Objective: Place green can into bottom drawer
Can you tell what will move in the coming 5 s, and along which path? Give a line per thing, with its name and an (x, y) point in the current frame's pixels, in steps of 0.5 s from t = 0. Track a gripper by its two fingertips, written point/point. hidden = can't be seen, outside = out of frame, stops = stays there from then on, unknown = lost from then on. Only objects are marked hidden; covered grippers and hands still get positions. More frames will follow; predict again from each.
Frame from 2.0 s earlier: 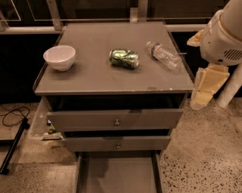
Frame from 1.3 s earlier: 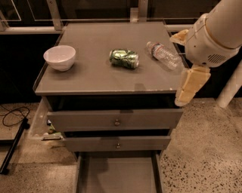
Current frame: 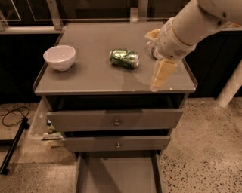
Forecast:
green can: (124, 59) (124, 59) (124, 59) (124, 59) (124, 59) (124, 59) (123, 61) (123, 60) (123, 60) (124, 61) (133, 65)
robot gripper: (146, 36)/(154, 89) (139, 38)/(144, 84) (135, 40)/(137, 80) (132, 41)/(132, 77) (129, 42)/(126, 75) (126, 47)/(124, 71) (124, 52)/(124, 66) (125, 51)/(124, 65) (125, 51)/(124, 65) (126, 51)/(125, 67) (135, 54)/(134, 73)

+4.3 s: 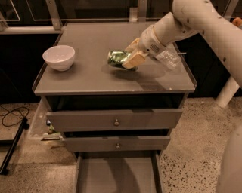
green can: (123, 60) (129, 63) (144, 79) (157, 99) (165, 117) (161, 119) (151, 128) (142, 144) (138, 155) (139, 158) (137, 163)
robot gripper: (125, 51)/(124, 66) (131, 52)/(130, 70) (145, 68)/(144, 89) (158, 89)/(156, 110) (166, 108)/(163, 129) (163, 111)/(160, 131) (154, 120)/(150, 139) (145, 137)/(142, 154) (141, 149)/(138, 164) (142, 152)/(138, 166) (140, 157)/(136, 171)

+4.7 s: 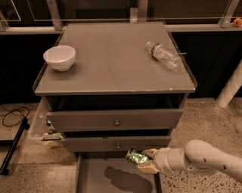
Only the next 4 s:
green can: (138, 158) (136, 165) (134, 170) (133, 173) (132, 174) (129, 175) (128, 175) (128, 175) (127, 177)
robot gripper: (142, 152)/(138, 166) (140, 160)/(135, 173) (138, 165)/(133, 178) (137, 168)/(132, 180) (135, 169)/(131, 181) (133, 170)/(129, 181) (132, 170)/(128, 181) (132, 170)/(128, 182) (131, 172)/(127, 185)

